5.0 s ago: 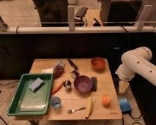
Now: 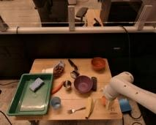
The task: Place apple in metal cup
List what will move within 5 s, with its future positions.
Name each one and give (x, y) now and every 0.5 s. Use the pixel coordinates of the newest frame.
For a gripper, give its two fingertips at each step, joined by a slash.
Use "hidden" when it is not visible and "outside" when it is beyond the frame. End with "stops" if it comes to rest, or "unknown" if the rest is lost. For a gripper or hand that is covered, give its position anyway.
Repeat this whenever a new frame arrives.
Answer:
orange-red apple: (106, 100) (107, 100) (107, 100) (108, 100) (108, 100) (109, 100) (109, 100) (110, 100) (110, 99) (108, 98) (107, 97)
robot's right gripper: (105, 107)/(97, 90) (105, 108)/(97, 91) (104, 107)/(97, 92) (103, 105)/(98, 93) (101, 101)/(99, 96) (101, 100)/(99, 96) (100, 100)/(98, 95) (100, 100)/(98, 94) (102, 104)/(95, 90) (103, 104)/(96, 88) (105, 104)/(97, 88)

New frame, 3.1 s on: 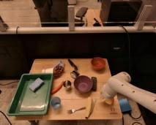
orange-red apple: (109, 100) (110, 100) (109, 99) (108, 98) (107, 97) (107, 97) (107, 97) (107, 95) (108, 94) (108, 92) (108, 90)
robot's right gripper: (100, 101)/(98, 95) (100, 100)/(97, 94) (102, 104)/(95, 89) (104, 104)/(96, 88) (105, 104)/(98, 88) (108, 105)/(101, 89) (106, 102)/(102, 92) (104, 97)/(104, 96) (104, 96)/(104, 95) (104, 94)/(104, 93) (104, 91)/(104, 90)

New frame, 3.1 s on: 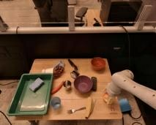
orange-red apple: (107, 97) (107, 95) (108, 93) (108, 92) (108, 90) (108, 91) (108, 91) (108, 92) (108, 92) (107, 90) (104, 84)
robot's right gripper: (106, 101)/(103, 93) (104, 97)/(104, 96) (104, 96)/(103, 95) (104, 93)/(104, 92) (105, 91)/(104, 90) (104, 93)/(104, 92) (104, 93)/(104, 92) (104, 93)/(104, 92) (104, 93)/(104, 92) (103, 91)/(103, 90) (102, 85)/(101, 84)

